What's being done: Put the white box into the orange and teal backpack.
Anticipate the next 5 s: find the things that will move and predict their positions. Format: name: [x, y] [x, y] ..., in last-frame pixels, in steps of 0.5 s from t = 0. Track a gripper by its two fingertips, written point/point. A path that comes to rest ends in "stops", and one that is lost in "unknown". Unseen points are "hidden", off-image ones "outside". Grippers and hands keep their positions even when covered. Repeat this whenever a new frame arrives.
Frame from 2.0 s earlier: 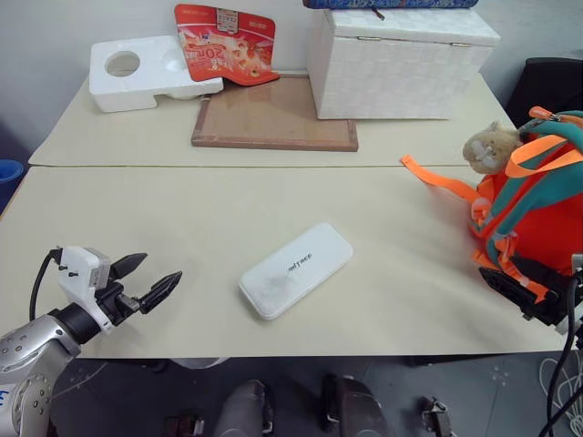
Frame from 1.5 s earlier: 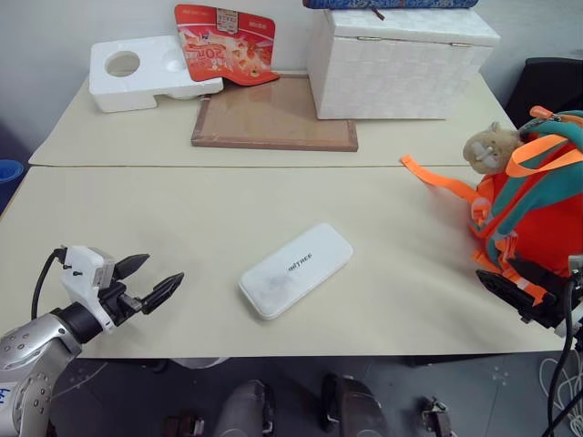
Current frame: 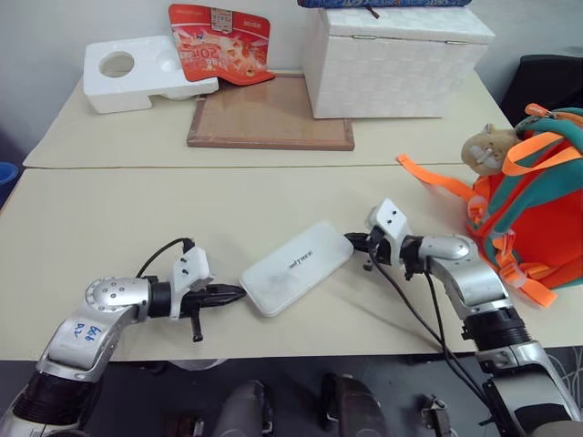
white zippered box: [297, 269] [299, 265] [300, 267] [300, 267] [307, 267] [305, 264] [302, 259] [297, 215] [332, 193] [311, 157] [266, 147]
orange and teal backpack: [545, 202] [545, 202] [545, 202] [545, 202] [545, 202] [545, 202] [545, 202] [545, 202] [546, 200] [541, 189] [519, 188]
plush hamster zipper charm: [489, 150] [487, 151] [496, 154] [496, 154] [496, 154] [496, 154] [496, 154] [504, 158] [498, 153] [494, 137] [455, 143]
left gripper: [244, 290]/[245, 293] [240, 255]/[240, 259] [221, 264]/[220, 267] [243, 251]/[240, 257] [281, 256]/[277, 264] [282, 256]/[279, 263] [286, 252]/[282, 259] [271, 211]/[270, 220] [301, 192]/[297, 200] [286, 157]/[283, 167] [251, 145]/[249, 153]
right gripper: [343, 239]/[345, 235] [355, 264]/[356, 260] [358, 263]/[359, 259] [360, 262]/[361, 259] [362, 259]/[363, 256] [360, 260]/[361, 256] [358, 260]/[359, 257] [454, 263]/[475, 249] [503, 218]/[552, 207] [468, 191]/[492, 183] [426, 192]/[455, 187]

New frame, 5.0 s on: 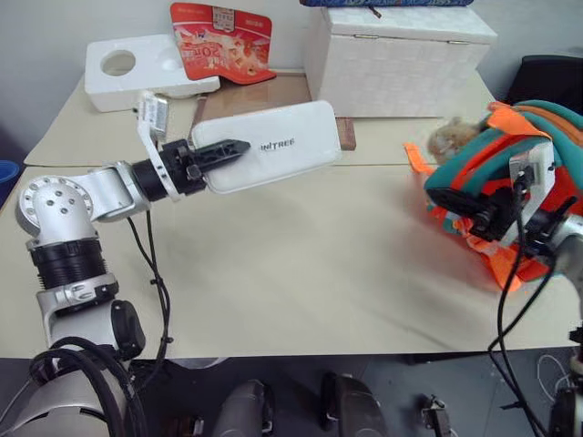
white zippered box: [266, 147] [263, 127] [294, 113] [322, 153] [333, 143] [353, 126] [337, 146] [354, 169] [412, 198] hidden hidden
orange and teal backpack: [519, 188] [465, 196] [459, 207] [463, 212] [472, 213] [469, 224] [470, 225] [469, 223] [473, 220] stops
plush hamster zipper charm: [455, 143] [378, 190] [389, 204] [401, 215] [405, 200] [395, 212] [406, 221] [402, 221] [396, 227] [394, 214] [397, 207]
left gripper: [251, 145]/[249, 153] [240, 131]/[239, 138] [267, 119]/[264, 122] [297, 160]/[296, 149] [311, 149]/[310, 134] [322, 133]/[321, 118] [305, 150]/[305, 137] [334, 172]/[336, 156] [391, 202]/[398, 170] [355, 176]/[354, 127] [404, 231]/[395, 181]
right gripper: [426, 192]/[455, 187] [434, 252]/[474, 226] [452, 270]/[485, 240] [454, 275]/[487, 245] [450, 273]/[485, 245] [452, 285]/[486, 256] [448, 282]/[483, 255] [444, 283]/[478, 255] [424, 274]/[457, 250] [418, 271]/[452, 249] [416, 266]/[451, 245]

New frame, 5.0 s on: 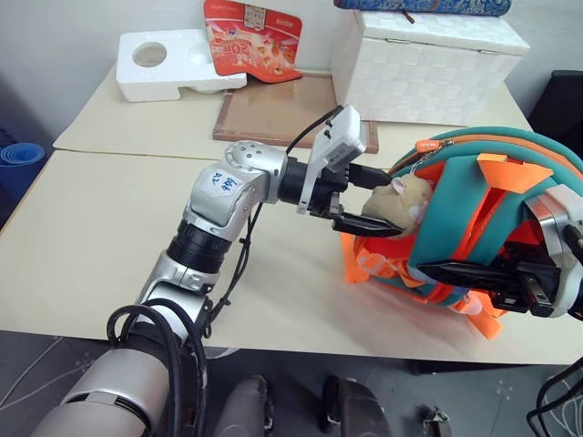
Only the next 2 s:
orange and teal backpack: [474, 216] [472, 218] [462, 208] [458, 202] [455, 196]
plush hamster zipper charm: [397, 207] [384, 183] [344, 172] [334, 197] [324, 221]
left gripper: [404, 231]/[395, 181] [378, 182]/[377, 168] [320, 173]/[319, 152] [288, 199]/[285, 171] [255, 225]/[251, 189]
right gripper: [416, 266]/[451, 245] [416, 269]/[451, 249] [452, 267]/[475, 241] [492, 264]/[502, 231] [532, 261]/[529, 221]

